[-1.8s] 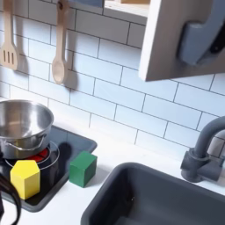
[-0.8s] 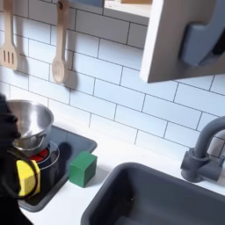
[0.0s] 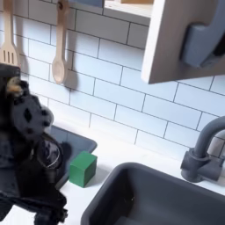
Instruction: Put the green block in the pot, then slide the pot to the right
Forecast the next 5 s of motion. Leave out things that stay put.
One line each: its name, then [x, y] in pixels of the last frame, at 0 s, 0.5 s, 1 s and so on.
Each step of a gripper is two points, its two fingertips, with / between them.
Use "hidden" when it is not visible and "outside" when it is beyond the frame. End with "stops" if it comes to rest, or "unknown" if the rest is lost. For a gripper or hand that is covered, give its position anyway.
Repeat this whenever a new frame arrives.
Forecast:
gripper: [11, 215]/outside [33, 188]/[67, 200] [44, 171]/[76, 181] [50, 164]/[80, 172] [59, 161]/[88, 168] [67, 161]/[96, 168] [75, 160]/[104, 167] [79, 156]/[107, 162] [79, 157]/[106, 163] [78, 157]/[104, 163] [84, 162]/[98, 166]

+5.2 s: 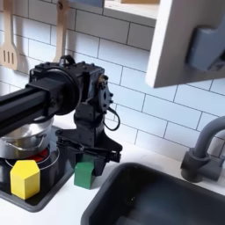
green block: [85, 172] [82, 171] [70, 149] [57, 128] [40, 114] [25, 109] [13, 114] [9, 122] [13, 131] [17, 134] [18, 134]
gripper: [84, 163]/[98, 167] [82, 161]/[96, 164] [74, 140]/[89, 143] [61, 119]/[76, 121] [40, 103]/[55, 104] [25, 100]/[40, 101] [10, 102]/[25, 103] [7, 114]/[22, 115] [13, 126]/[27, 127] [10, 124]/[34, 126] [10, 122]/[37, 123]

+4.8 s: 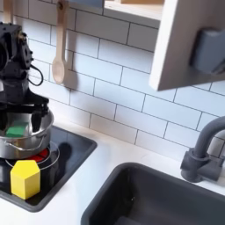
gripper: [8, 122]/[36, 123] [14, 117]/[41, 115] [13, 101]/[42, 101] [25, 119]/[57, 122] [13, 153]/[47, 160] outside/[21, 202] outside outside outside outside outside

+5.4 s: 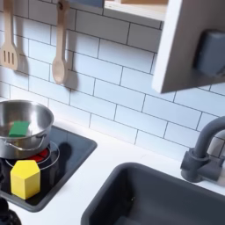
gripper: outside outside/[29, 191] [9, 133]/[38, 141] [14, 106]/[43, 112] [15, 100]/[43, 107] [15, 100]/[44, 107] [13, 89]/[39, 95] [14, 66]/[40, 70] [21, 42]/[41, 45] [31, 29]/[32, 29] [35, 12]/[35, 12]

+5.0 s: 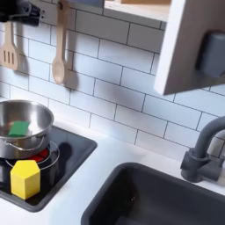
white cabinet door with grey handle: [194, 46] [194, 46] [194, 47] [194, 47] [195, 48] [196, 48] [196, 49] [197, 49] stops
gripper: [35, 12]/[35, 12] outside outside outside [27, 1]/[27, 1] [25, 17]/[25, 17] [23, 16]/[23, 16] outside outside outside outside

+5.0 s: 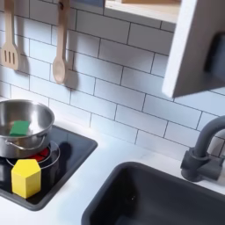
gripper: outside outside outside [28, 33]/[28, 33] [20, 58]/[20, 58] [2, 70]/[2, 70] outside outside outside outside outside/[6, 122]

